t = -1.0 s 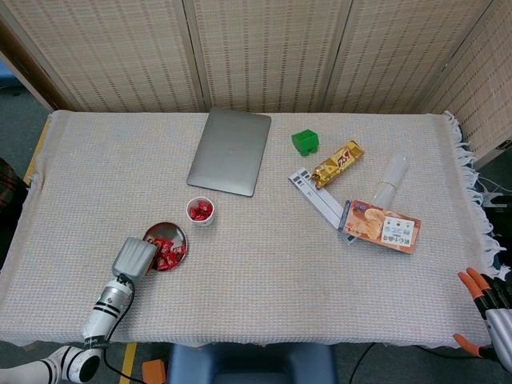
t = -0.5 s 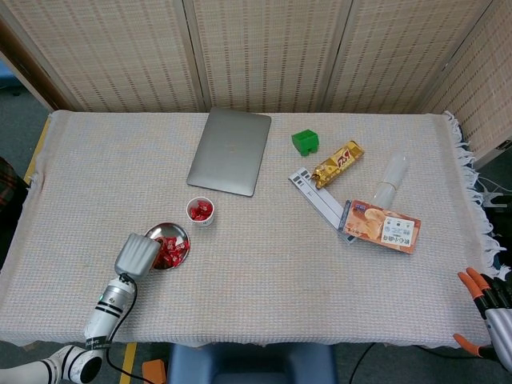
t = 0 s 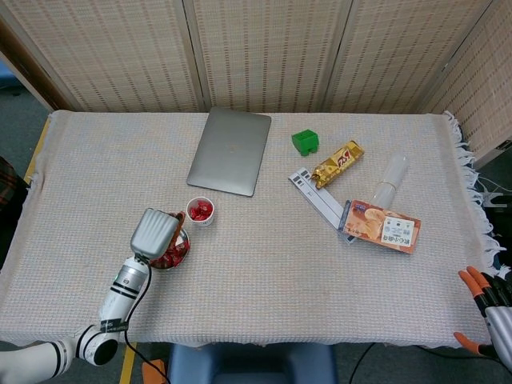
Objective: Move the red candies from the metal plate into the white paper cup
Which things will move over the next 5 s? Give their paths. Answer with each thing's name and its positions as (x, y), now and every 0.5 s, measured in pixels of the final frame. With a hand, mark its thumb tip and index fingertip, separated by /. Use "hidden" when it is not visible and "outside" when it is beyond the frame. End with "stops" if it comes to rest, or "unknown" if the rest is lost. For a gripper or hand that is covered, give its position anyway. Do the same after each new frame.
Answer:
red wrapped candy: (175, 217) hidden hidden hidden hidden (197, 213) stops
red wrapped candy: (174, 255) hidden hidden hidden hidden (174, 255) (175, 255) (176, 255) (177, 253) (176, 246) (186, 226)
left robot hand: (182, 217)/(181, 213) (218, 203)/(216, 199) (214, 203)/(219, 192) (211, 206)/(222, 185) (199, 220)/(211, 196) (172, 258)/(184, 229) (170, 269)/(183, 241) (171, 262)/(180, 242) (172, 261)/(177, 246) (171, 251)/(174, 239) (184, 229)/(186, 218)

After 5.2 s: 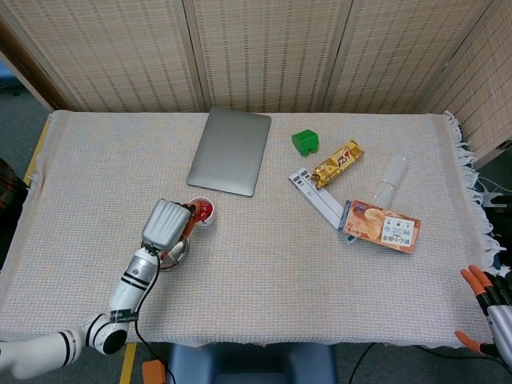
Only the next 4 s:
left robot hand: (194, 216)/(198, 204) (201, 209)/(205, 197) (202, 210)/(206, 200) (200, 212)/(211, 188) (200, 210)/(214, 178) (210, 206)/(225, 173) (216, 206)/(232, 173) (199, 225)/(212, 189) (146, 270)/(149, 228)

